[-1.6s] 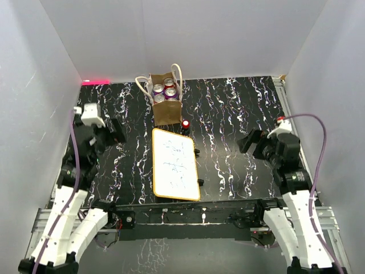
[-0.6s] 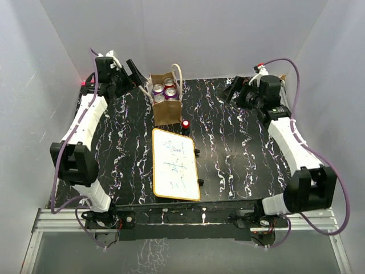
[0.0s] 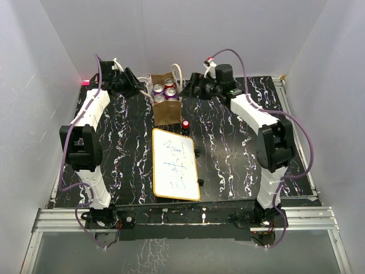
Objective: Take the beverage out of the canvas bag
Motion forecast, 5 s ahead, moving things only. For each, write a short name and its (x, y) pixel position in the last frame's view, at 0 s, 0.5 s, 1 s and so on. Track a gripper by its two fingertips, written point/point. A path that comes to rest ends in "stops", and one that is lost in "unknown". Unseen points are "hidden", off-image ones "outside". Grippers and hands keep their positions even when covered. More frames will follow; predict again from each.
left gripper: (145, 87)/(143, 90) (151, 93)/(147, 96) (156, 100)/(152, 103) (155, 100)/(148, 103) (158, 97)/(148, 102) (163, 107)/(154, 110) (164, 105)/(155, 109) (165, 108)/(155, 111) (163, 110)/(156, 113) stops
right gripper: (185, 97)/(180, 94) (179, 101)/(178, 97) (173, 105)/(176, 101) (172, 107)/(177, 103) (173, 108)/(177, 104) (173, 109)/(178, 106) (174, 110)/(179, 108) (175, 112)/(181, 109) (175, 111)/(182, 110) (169, 112)/(179, 110) (164, 111)/(176, 108)

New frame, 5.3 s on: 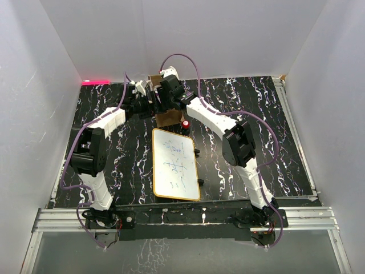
left gripper: (160, 111)/(156, 113) (160, 111)/(156, 113) (160, 111)/(156, 113) (160, 111)/(156, 113) (160, 111)/(156, 113) (159, 111)/(155, 113) (158, 112)/(154, 114) (156, 112)/(151, 114) (152, 110)/(145, 112) (149, 111)/(142, 113) (149, 113)/(141, 115)
right gripper: (161, 111)/(174, 107) (161, 110)/(175, 106) (161, 111)/(177, 106) (163, 112)/(178, 106) (164, 111)/(179, 106) (164, 111)/(178, 106) (163, 111)/(178, 106) (163, 110)/(178, 105) (165, 108)/(178, 103) (165, 101)/(178, 98) (165, 93)/(178, 90)

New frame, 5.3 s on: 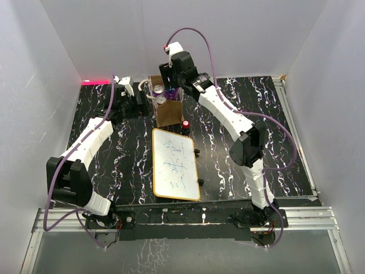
purple soda can: (171, 90) (205, 95) (233, 97) (228, 97) stops
left gripper: (148, 114)/(141, 115) (147, 117)/(140, 118) (146, 121)/(139, 123) (146, 125)/(139, 127) (147, 127)/(139, 129) (147, 127)/(139, 129) (148, 120)/(140, 123) (152, 105)/(144, 108) (155, 100)/(148, 102) (156, 100)/(151, 102) (158, 104)/(153, 106)
right gripper: (165, 88)/(177, 86) (200, 92)/(212, 91) (228, 94)/(240, 94) (223, 94)/(235, 94) (220, 96)/(232, 95) (219, 96)/(233, 95) (206, 98)/(222, 96) (178, 105)/(191, 103) (166, 96)/(178, 93) (162, 98)/(175, 95) (160, 100)/(173, 96)

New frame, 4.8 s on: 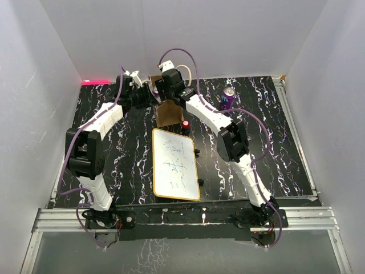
red soda can: (161, 106) (161, 106) (161, 106) (161, 106) (160, 106) (159, 106) (158, 106) (157, 105) (158, 98) (164, 86) (213, 117)
left gripper: (157, 103)/(153, 105) (158, 105)/(153, 107) (157, 107)/(153, 108) (154, 109)/(151, 111) (153, 112)/(150, 113) (152, 113)/(149, 115) stops
right gripper: (160, 100)/(173, 96) (158, 101)/(171, 97) (158, 103)/(170, 100) (156, 104)/(168, 101) (154, 105)/(166, 102) (153, 105)/(165, 102) (152, 106)/(163, 102) (151, 104)/(163, 101) (151, 97)/(164, 94) (158, 86)/(171, 84) (206, 117)/(219, 116)

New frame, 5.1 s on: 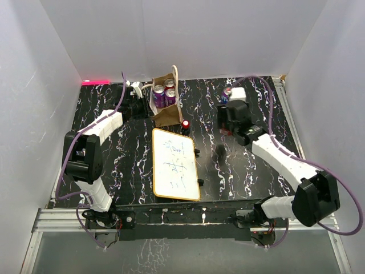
red soda can: (226, 126) (244, 121) (244, 106) (246, 103) stops
right gripper: (220, 126)/(233, 126) (238, 117)/(251, 118) (238, 105)/(251, 105) (240, 102)/(254, 102) (238, 101)/(255, 102) (234, 112)/(250, 116) (195, 120)/(210, 120) (165, 110)/(179, 109) (158, 107)/(175, 101) (158, 106)/(180, 96) (159, 104)/(182, 94)

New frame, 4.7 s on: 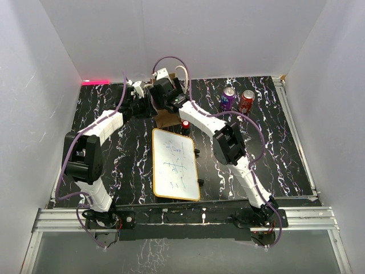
purple soda can: hidden hidden hidden hidden (169, 92) (177, 89) (214, 121) (247, 129) (258, 121) (263, 110) (263, 109)
right gripper: (158, 105)/(181, 95) (159, 103)/(182, 94) (161, 103)/(182, 95) (164, 102)/(179, 96) (163, 95)/(176, 90) (170, 90)/(183, 87) (207, 121)/(220, 120) (240, 126)/(254, 128) (252, 117)/(265, 120) (256, 107)/(269, 109) (255, 106)/(272, 109)

